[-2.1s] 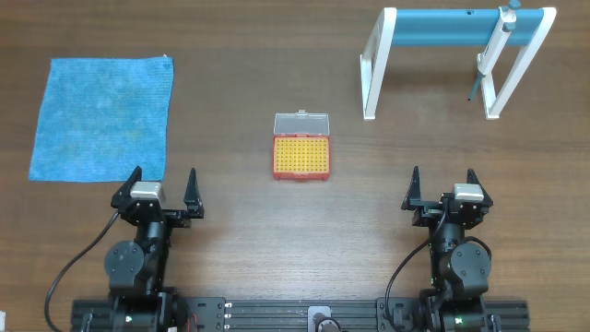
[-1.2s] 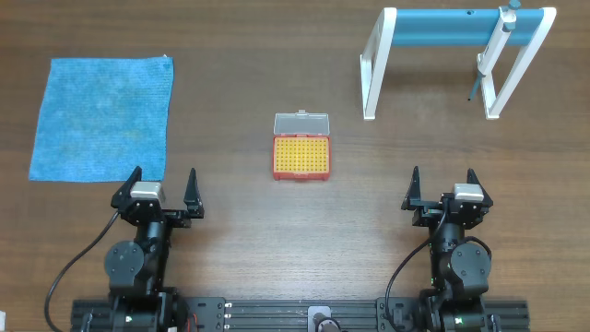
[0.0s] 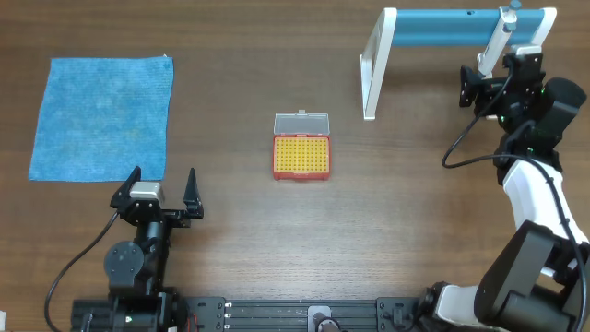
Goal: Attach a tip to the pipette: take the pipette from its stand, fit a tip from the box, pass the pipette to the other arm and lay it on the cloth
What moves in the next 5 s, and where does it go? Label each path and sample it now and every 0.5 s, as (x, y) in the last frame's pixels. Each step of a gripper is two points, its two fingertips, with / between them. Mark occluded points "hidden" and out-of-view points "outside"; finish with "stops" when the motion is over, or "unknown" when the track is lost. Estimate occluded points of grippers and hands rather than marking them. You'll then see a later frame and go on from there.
white and blue pipette: (496, 44) (496, 44) (496, 44) (500, 42) (426, 50) (299, 115) (296, 116) (296, 115) stops
right gripper: (464, 65)/(509, 56) (472, 59)/(506, 55) (479, 53)/(503, 54) (481, 50)/(506, 53) (404, 64)/(433, 62) (287, 134)/(297, 124) (284, 134)/(295, 124) (284, 132)/(295, 122) stops

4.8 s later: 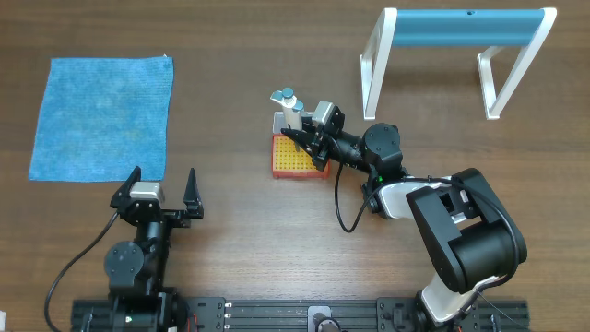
white and blue pipette: (291, 113) (295, 109) (297, 105) (294, 110) (285, 125) (276, 141) (274, 136) (272, 136) (274, 136) (195, 121) (134, 106)
yellow pipette tip: (299, 152) (299, 149) (300, 150) (296, 154) (285, 164) (274, 174) (271, 194) (270, 205) (271, 207) (211, 200) (147, 183)
left gripper: (138, 166)/(193, 168) (138, 166)/(193, 168) (138, 166)/(193, 168) (159, 157)/(205, 168) (213, 134)/(236, 168) (265, 111)/(266, 168) (276, 118)/(282, 156) (276, 120)/(283, 139) (277, 118)/(285, 137) (193, 95)/(202, 101) (125, 83)/(140, 84)
right gripper: (280, 130)/(291, 121) (282, 125)/(293, 115) (283, 124)/(294, 112) (279, 129)/(290, 116) (271, 146)/(281, 130) (262, 162)/(271, 145) (261, 165)/(270, 142) (258, 166)/(269, 144) (260, 174)/(276, 125) (329, 133)/(351, 114) (428, 184)/(476, 180)

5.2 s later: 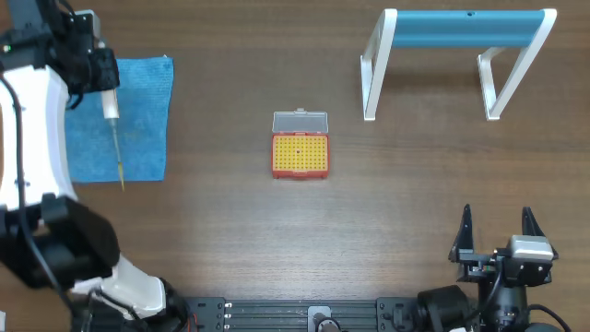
white and blue pipette: (110, 100) (117, 92) (137, 110) stops
yellow pipette tip: (122, 176) (125, 161) (143, 175) (142, 172) stops
left gripper: (98, 78)/(115, 77) (108, 74)/(124, 73) (128, 93)/(144, 92) (128, 91)/(143, 90) (126, 89)/(143, 89) (96, 69)/(124, 67) (23, 18)/(74, 14) (59, 84)/(118, 82) (96, 150)/(163, 149) (141, 165)/(195, 169) (141, 165)/(195, 169)
right gripper: (467, 204)/(526, 207) (422, 161)/(468, 163) (417, 164)/(463, 165) (418, 164)/(464, 164) (419, 163)/(465, 163) (418, 164)/(464, 164) (415, 167)/(460, 167) stops

